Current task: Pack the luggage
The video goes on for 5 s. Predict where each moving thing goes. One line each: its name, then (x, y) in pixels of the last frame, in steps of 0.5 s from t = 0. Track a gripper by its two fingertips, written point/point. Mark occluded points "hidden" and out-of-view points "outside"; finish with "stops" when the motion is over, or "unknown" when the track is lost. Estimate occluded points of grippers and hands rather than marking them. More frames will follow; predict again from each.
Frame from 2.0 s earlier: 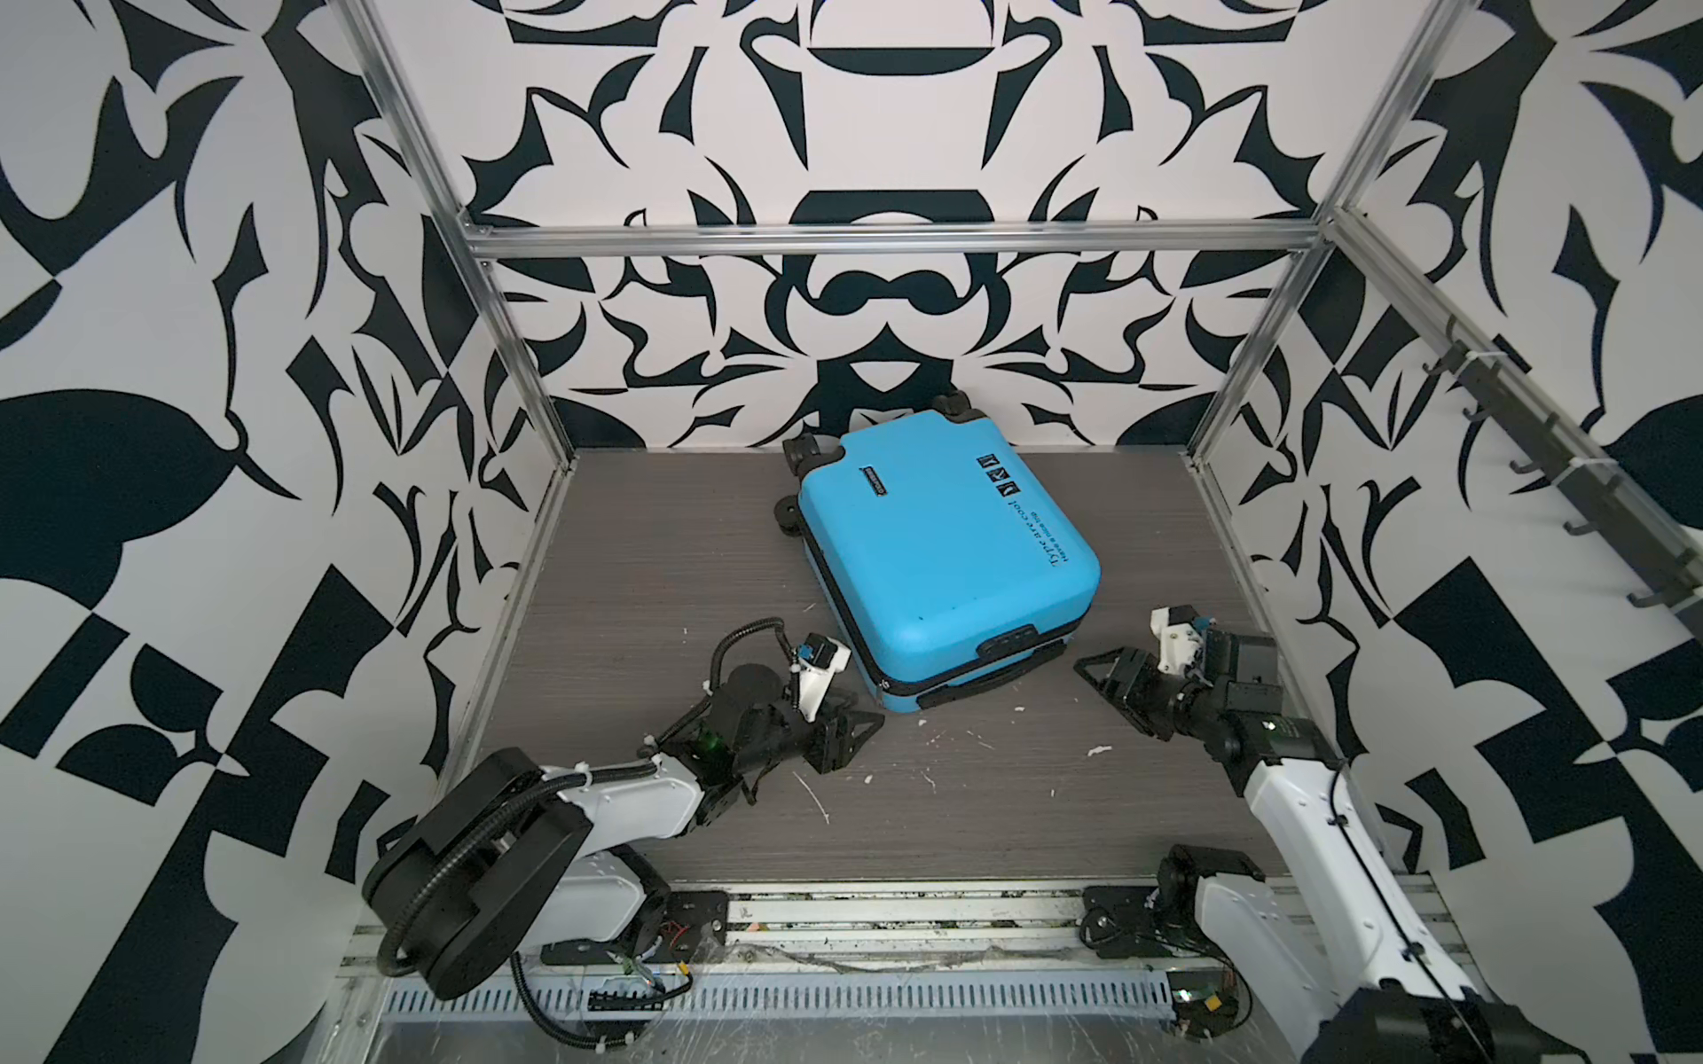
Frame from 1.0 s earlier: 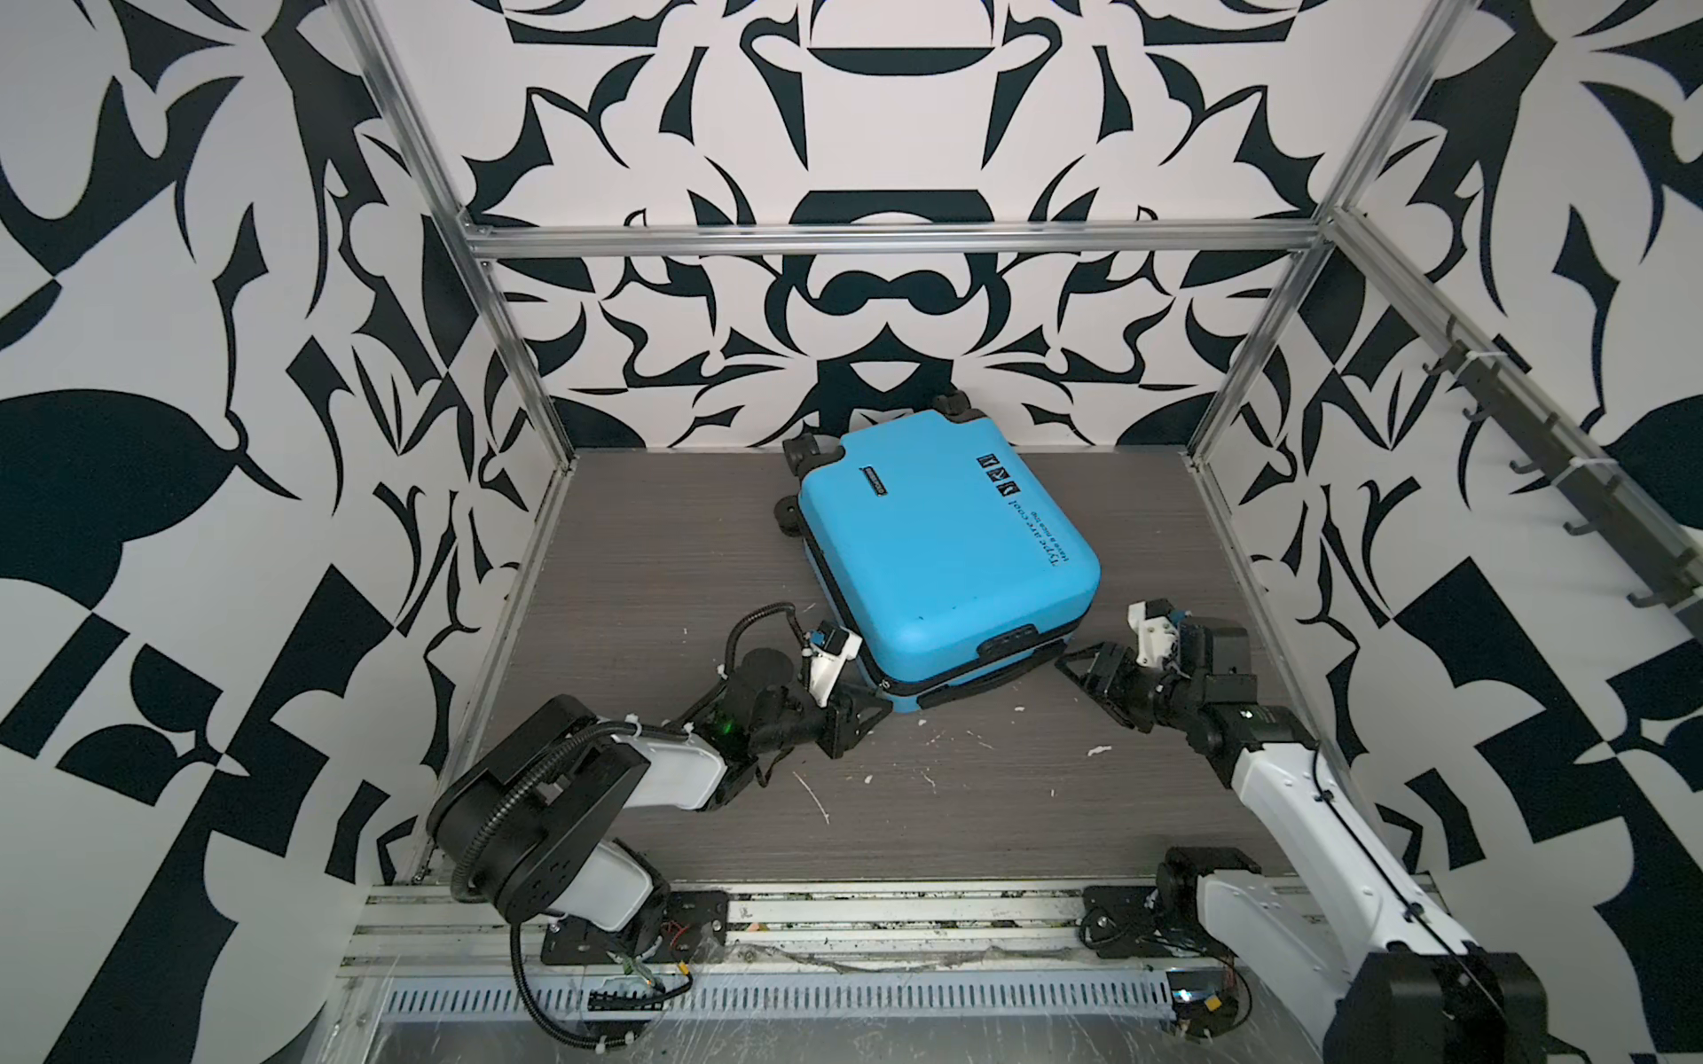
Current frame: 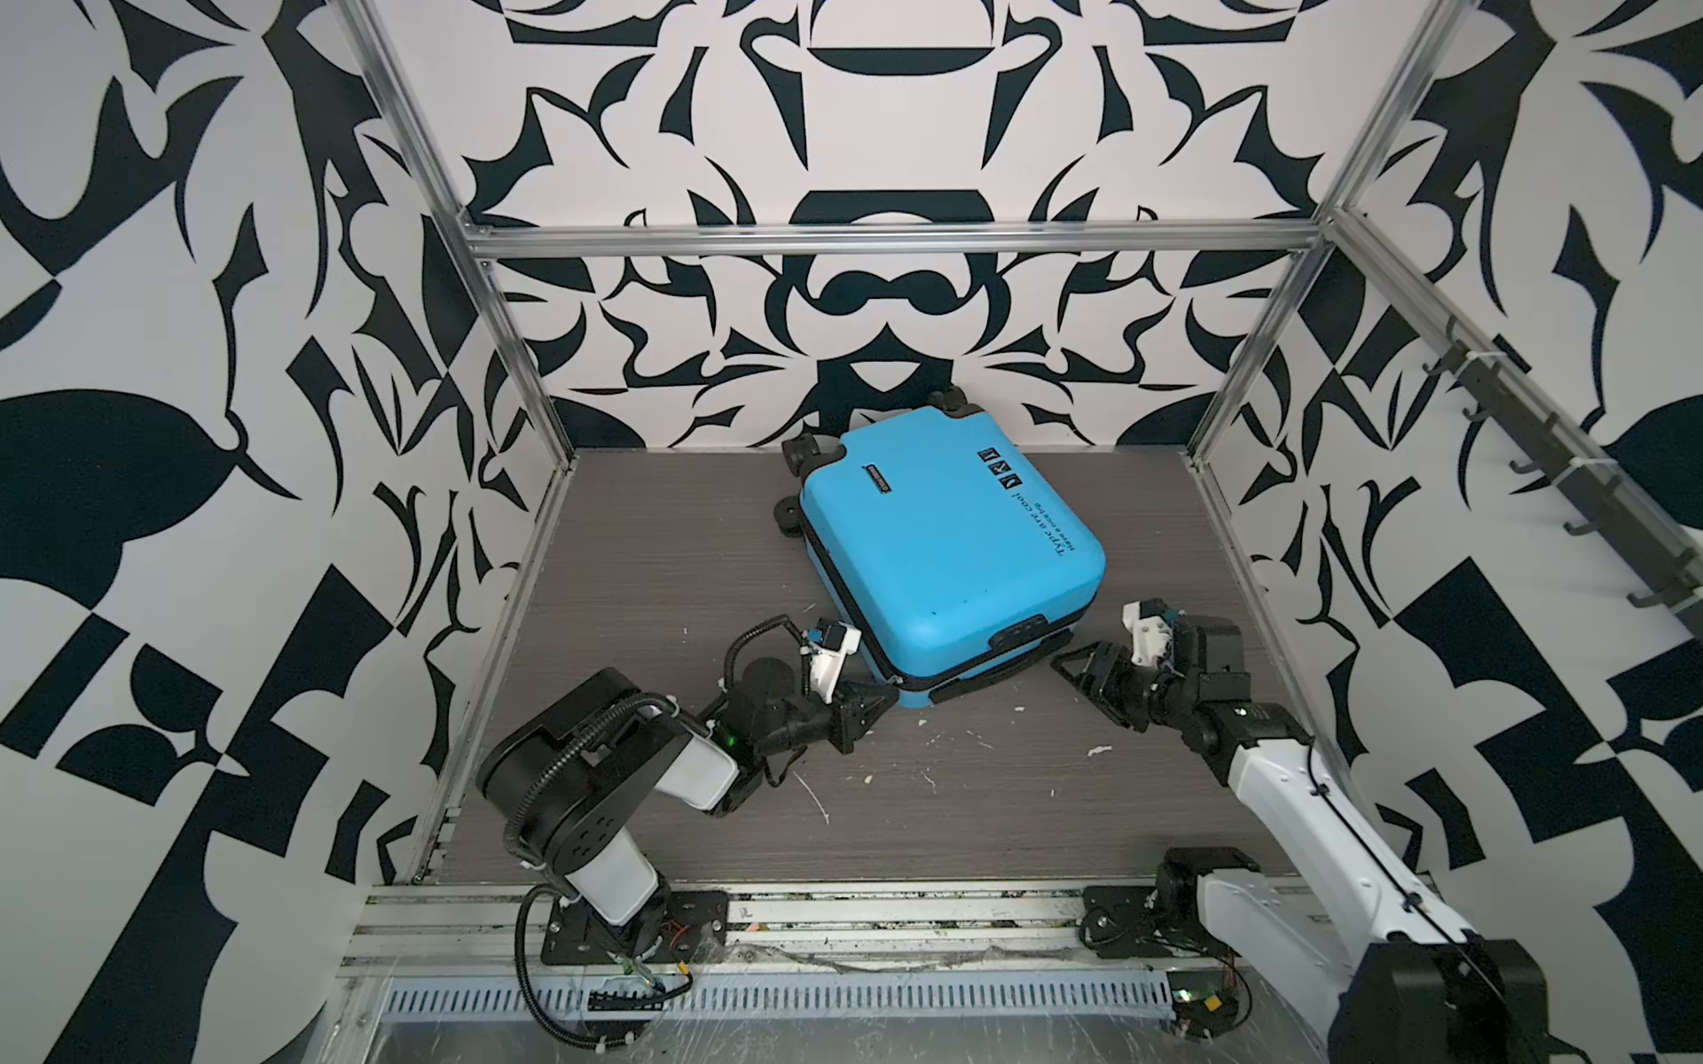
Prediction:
right gripper: (1051, 662)/(1064, 652) (1048, 662)/(1062, 652) (1072, 633)/(1086, 622) (1079, 615)/(1092, 607) (1053, 618)/(1066, 610) (1033, 647)/(1044, 639) (1027, 652)/(1037, 645) (1023, 650)/(1034, 644) (1023, 636)/(1034, 630) stops

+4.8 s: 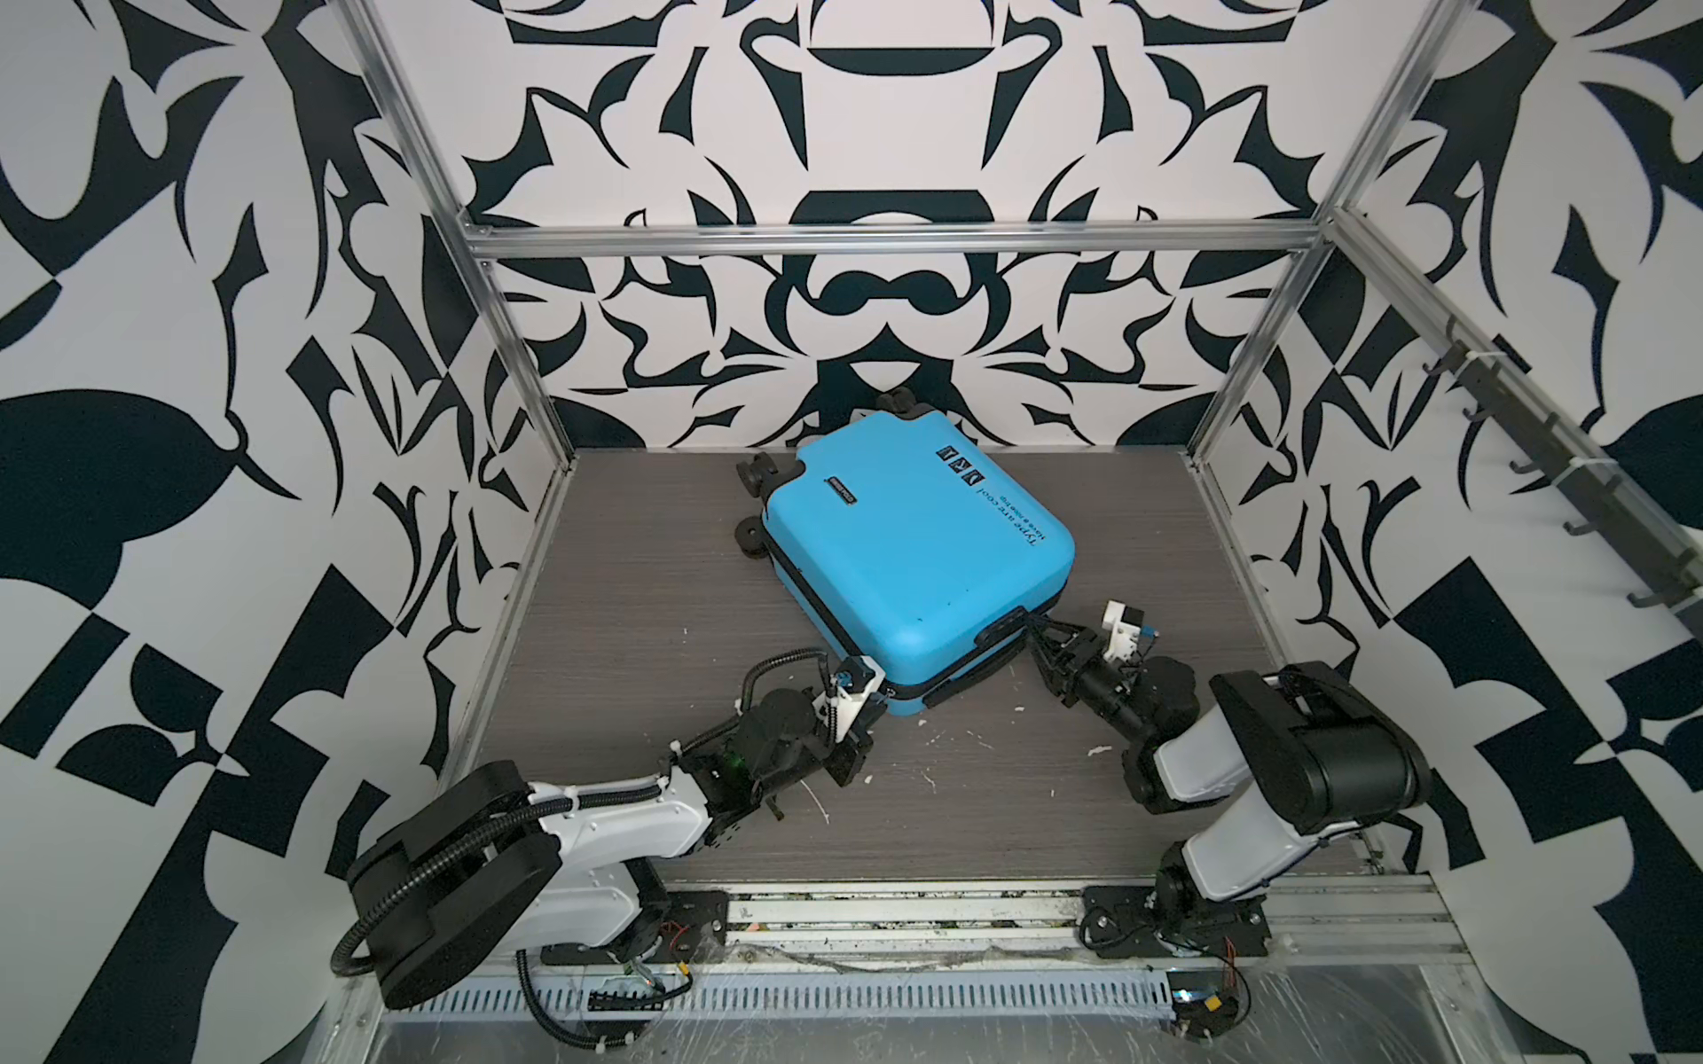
blue hard-shell suitcase: (913, 553) (913, 553) (913, 553) (913, 553) (913, 553) (908, 553) (895, 553) (881, 556) (872, 560) (857, 572) (841, 582)
left gripper: (884, 702)/(886, 710) (884, 702)/(886, 710) (884, 702)/(886, 710) (884, 702)/(886, 710) (884, 702)/(886, 710) (884, 701)/(886, 709) (887, 703)/(891, 711) (902, 714)/(908, 722) (915, 719)/(923, 727) (939, 725)/(947, 733) (948, 732)/(957, 739)
right gripper: (1025, 622)/(1035, 617) (1025, 640)/(1035, 634) (1025, 657)/(1035, 652) (1027, 638)/(1038, 633) (1019, 636)/(1029, 630) (1013, 634)/(1024, 629) (1006, 630)/(1017, 625) (1003, 623)/(1014, 618) (1000, 620)/(1011, 614) (993, 618)/(1004, 613) (982, 621)/(993, 615)

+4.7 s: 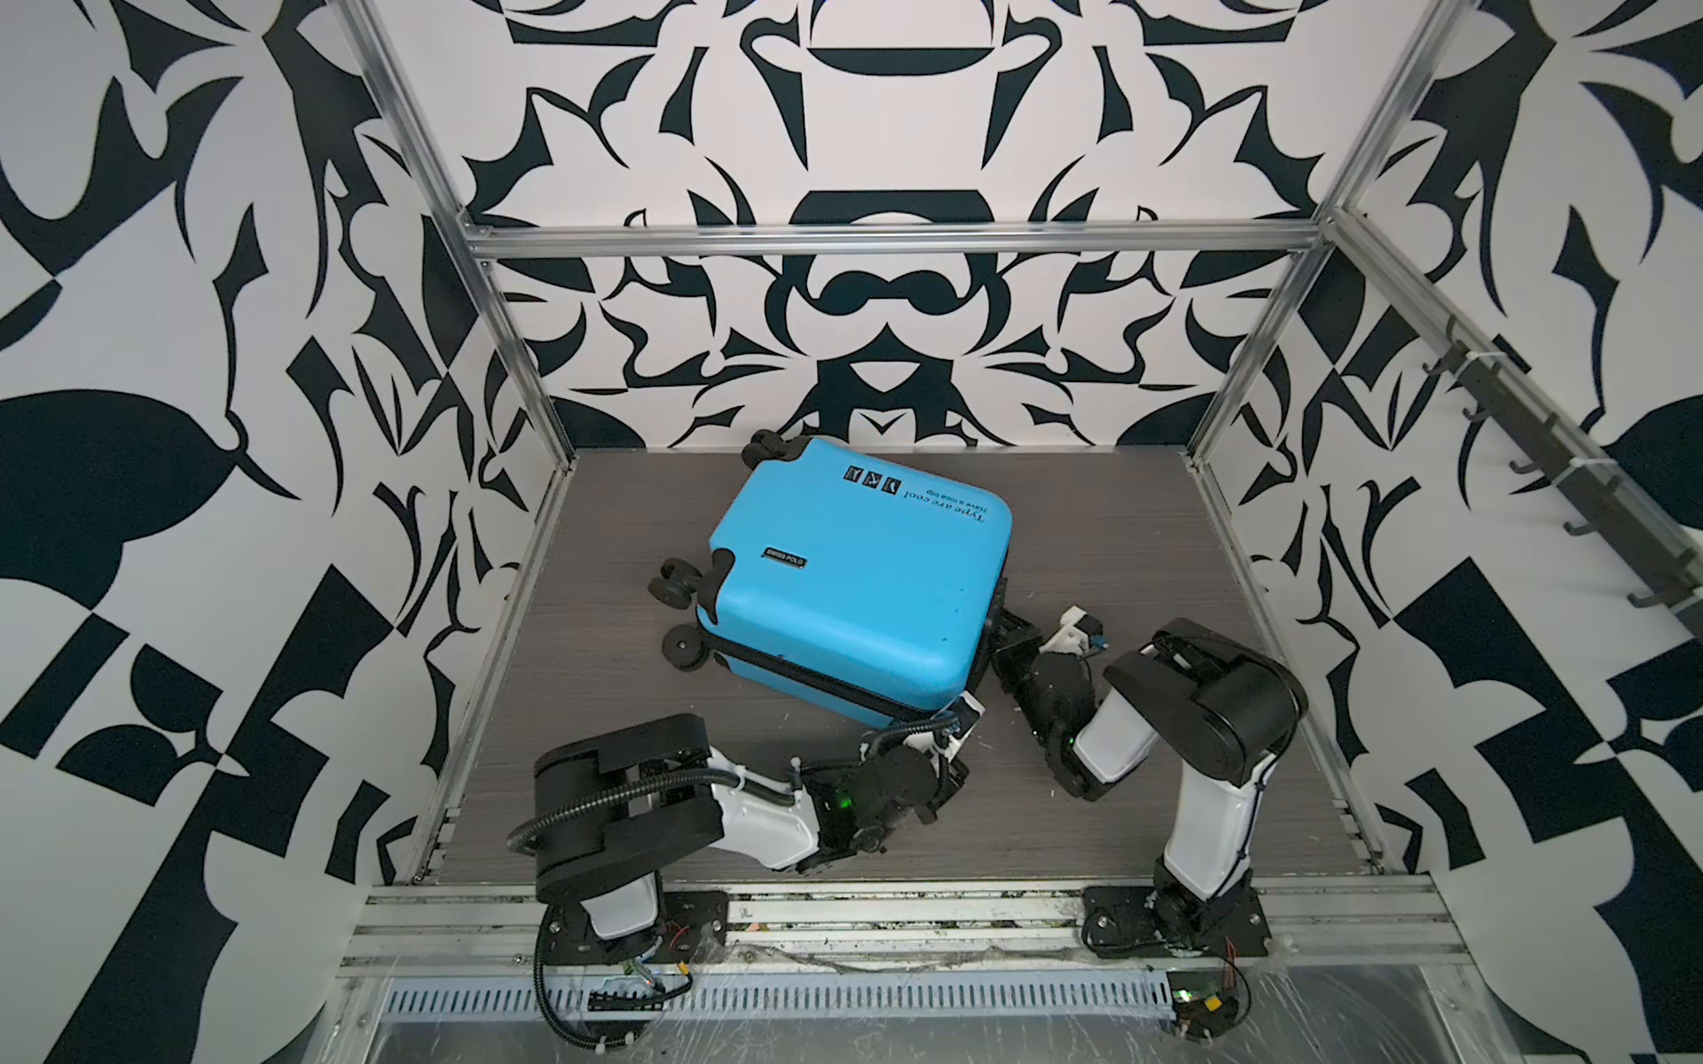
blue hard-shell suitcase: (849, 580) (836, 584) (792, 584) (770, 581) (774, 578) (779, 577) (775, 579) (773, 580) (768, 578) stops
left gripper: (953, 729)/(961, 737) (945, 735)/(955, 741) (897, 730)/(908, 736) (871, 710)/(881, 716) (865, 694)/(875, 699) (849, 698)/(860, 703) (825, 706)/(836, 711) (817, 706)/(827, 711) (815, 704)/(826, 709) (830, 696)/(840, 702) (883, 672)/(894, 680)
right gripper: (990, 617)/(1001, 612) (977, 623)/(987, 618) (925, 644)/(936, 639) (891, 657)/(901, 652) (887, 663)/(897, 658) (867, 697)/(878, 689) (894, 679)/(905, 671) (879, 682)/(890, 674) (859, 685)/(870, 677) (857, 683)/(868, 674) (873, 699)/(883, 688)

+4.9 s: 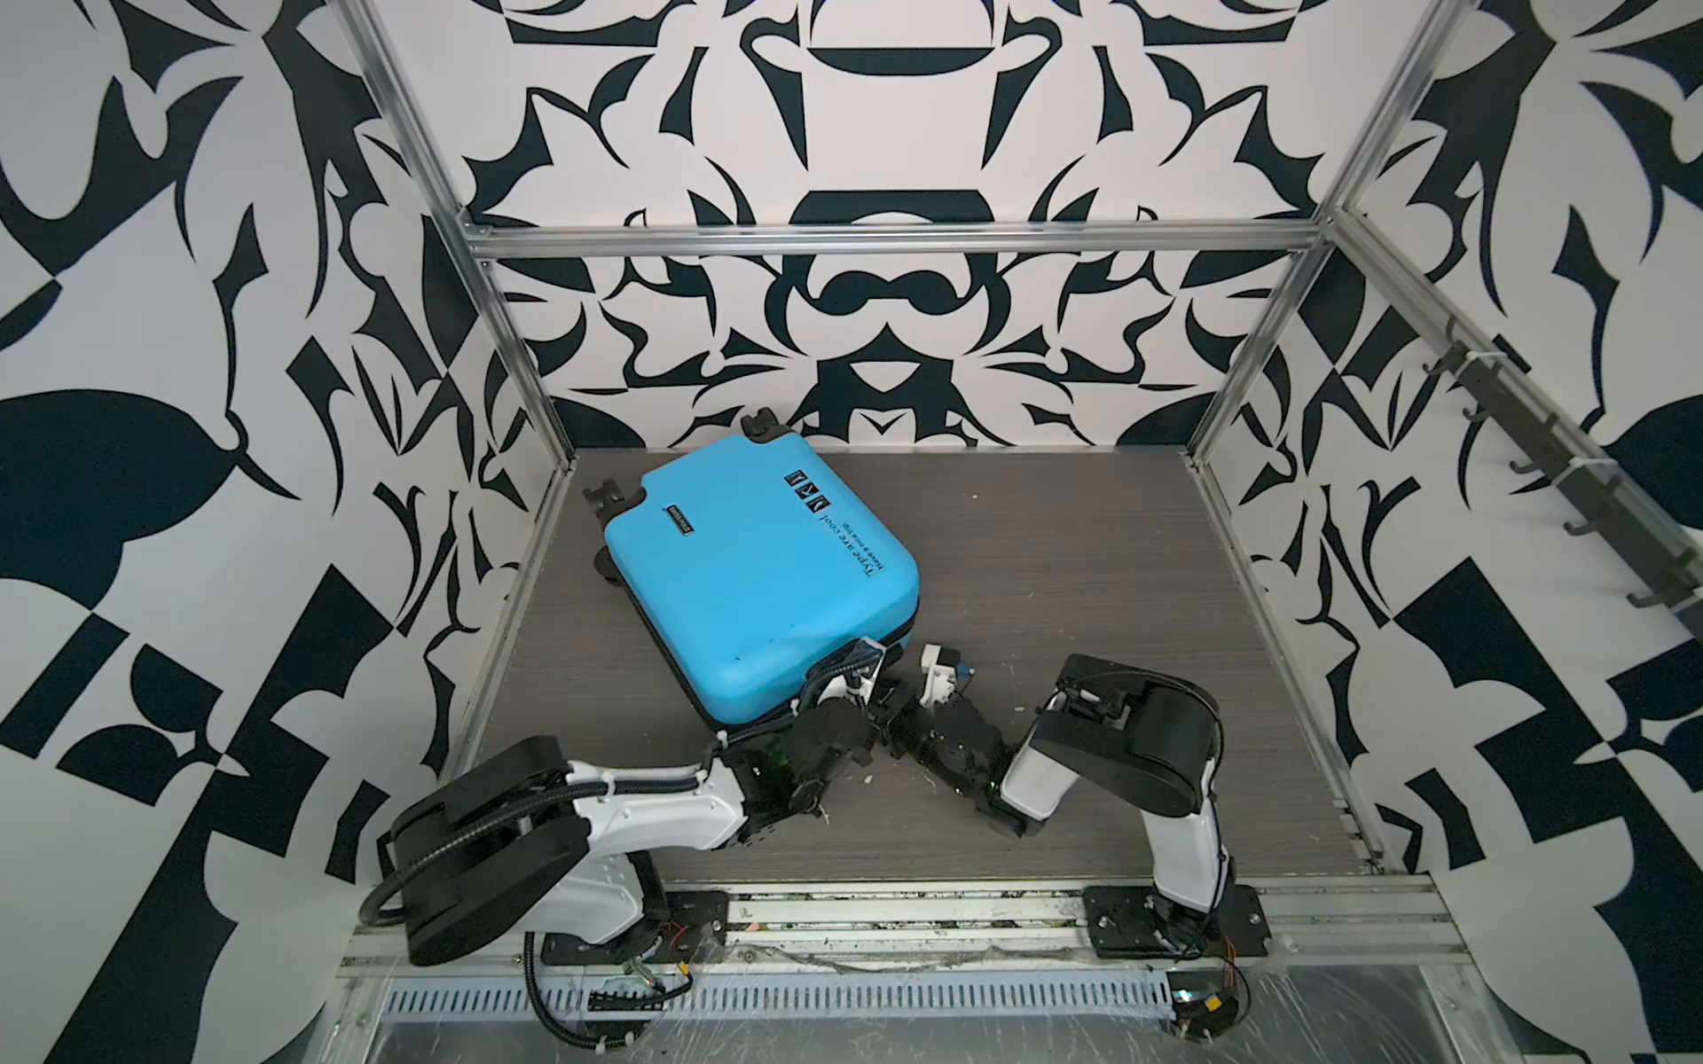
blue hard-shell suitcase: (756, 575) (765, 571) (772, 569) (772, 569) (772, 569) (772, 569) (794, 555) (822, 539) (830, 535) (830, 535) (809, 548)
left gripper: (881, 673)/(891, 681) (892, 667)/(902, 675) (897, 662)/(908, 670) (833, 659)/(846, 683) (734, 630)/(751, 670) (663, 605)/(688, 644) (671, 582)/(698, 617) (694, 556)/(720, 589) (705, 578)/(722, 612) (710, 606)/(721, 641) (724, 617)/(735, 657)
right gripper: (870, 700)/(881, 689) (882, 695)/(893, 684) (887, 707)/(898, 696) (899, 701)/(913, 690) (911, 675)/(929, 666) (938, 653)/(955, 645) (935, 657)/(957, 644) (939, 635)/(963, 621) (961, 544)/(970, 527) (955, 505)/(950, 487) (937, 551)/(929, 532)

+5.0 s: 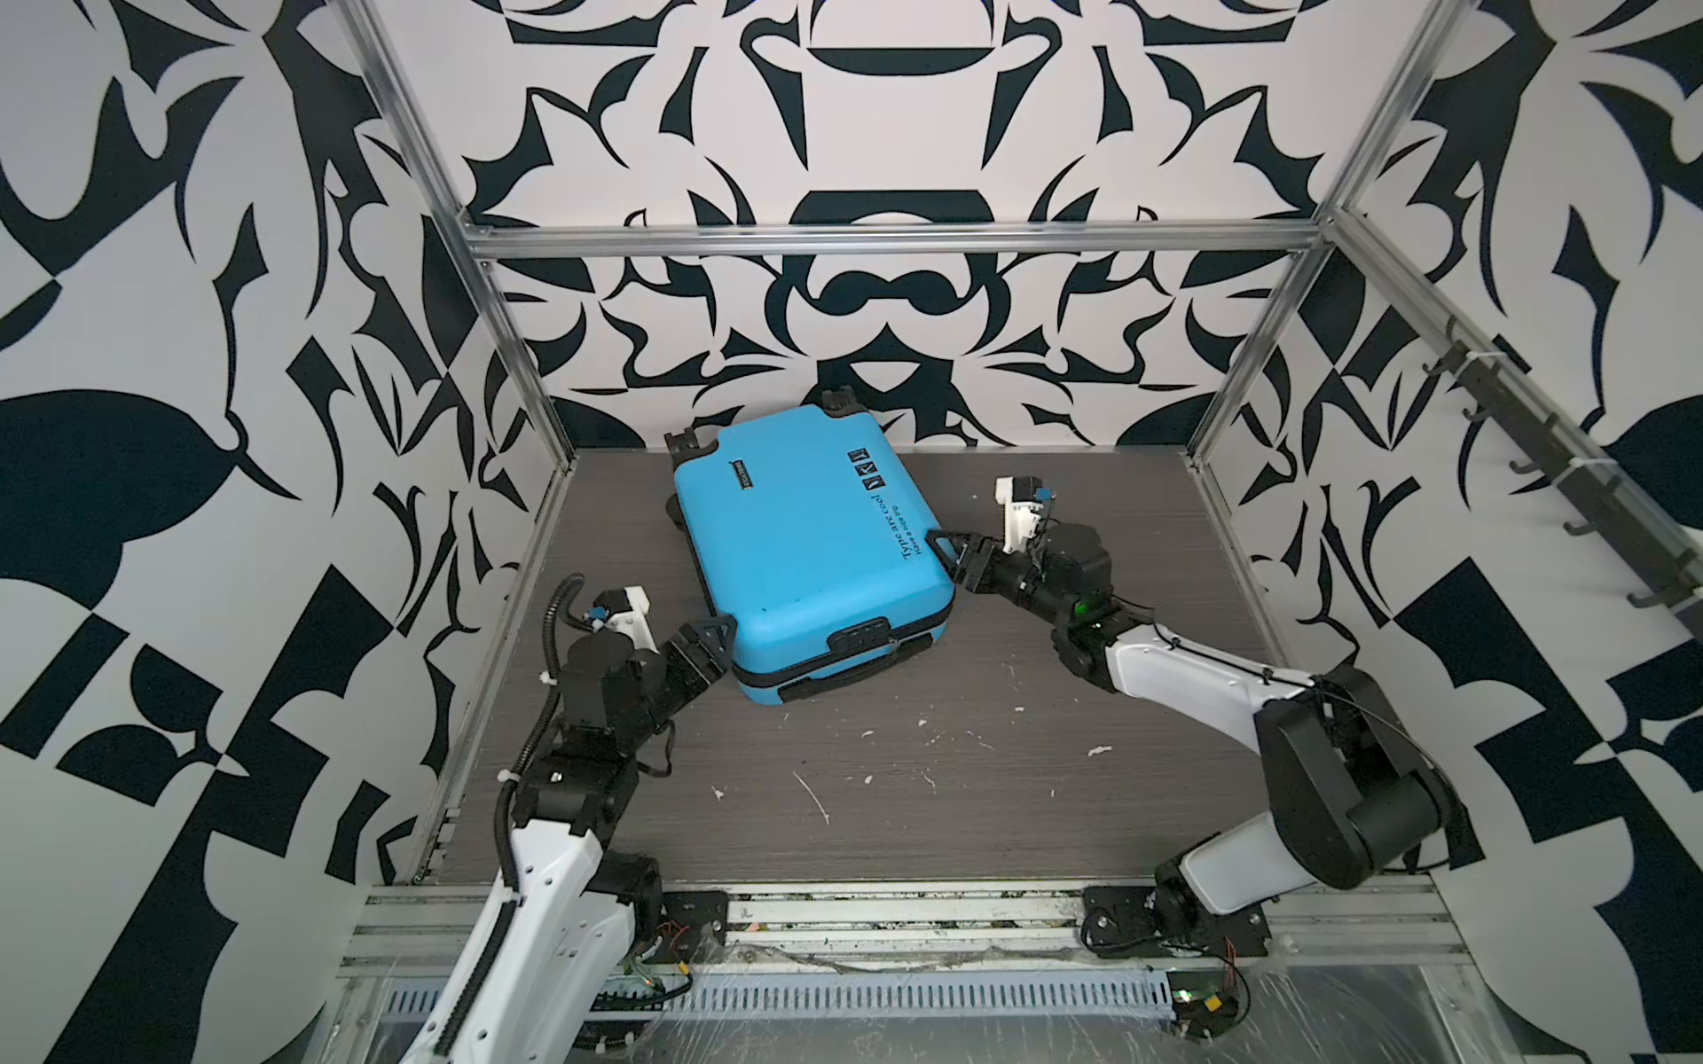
left gripper: (724, 617)/(735, 657) (780, 660)/(799, 679) (816, 680)/(840, 686) stops
right gripper: (937, 551)/(929, 532) (942, 602)/(955, 589) (935, 649)/(961, 636) (902, 669)/(925, 658) (894, 649)/(914, 640) (888, 638)/(907, 630) (885, 636)/(903, 628) (880, 634)/(899, 626) (877, 633)/(895, 625) (880, 633)/(897, 625) (900, 626)/(915, 619)

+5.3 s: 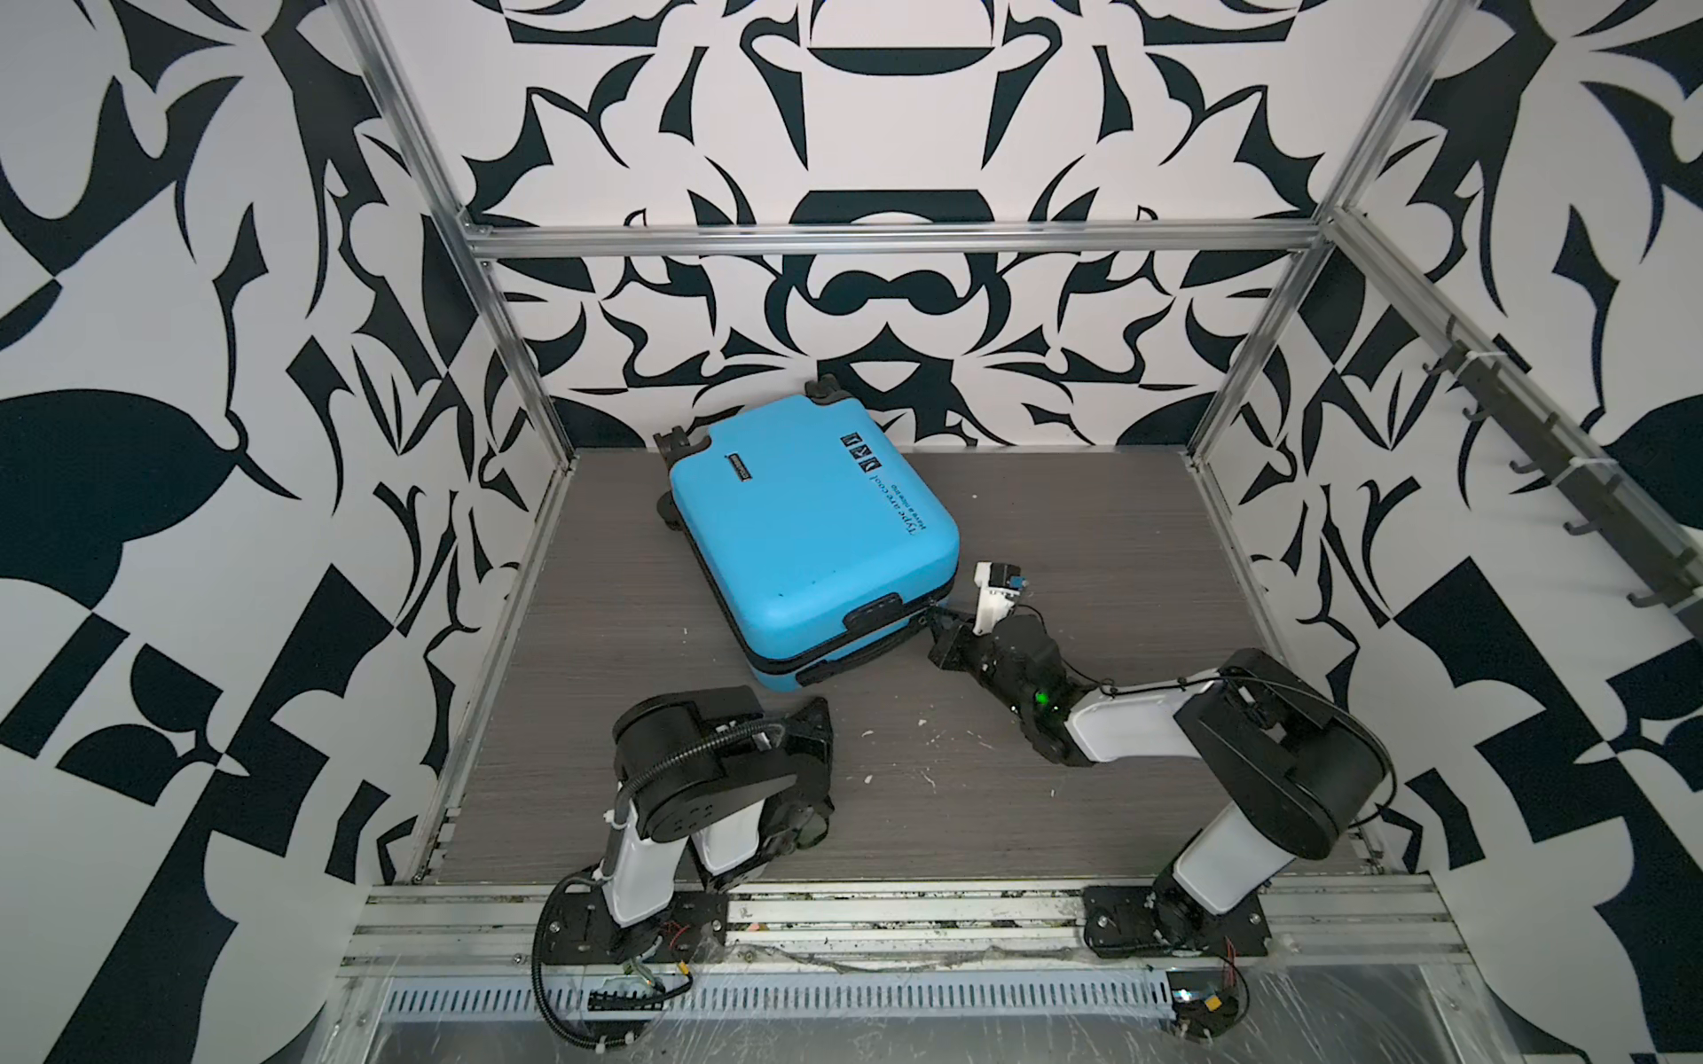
blue hard-shell suitcase: (812, 535) (830, 539) (830, 543) (830, 543) (826, 545) (799, 562) (796, 568) (819, 560) (849, 548) stops
left gripper: (804, 700)/(822, 697) (820, 694)/(838, 693) (846, 669)/(862, 684) (804, 655)/(820, 686) (745, 639)/(765, 682) (680, 597)/(698, 630) (672, 542)/(684, 567) (699, 509)/(712, 535) (724, 492)/(742, 521) (801, 670)/(822, 681) (812, 692)/(833, 694)
right gripper: (926, 614)/(939, 609) (955, 597)/(968, 594) (956, 591)/(966, 584) (966, 522)/(966, 507) (949, 525)/(945, 507) (916, 581)/(909, 564) (907, 603)/(900, 587) (933, 599)/(928, 583) (971, 596)/(966, 580) (937, 654)/(961, 646) (921, 668)/(945, 660)

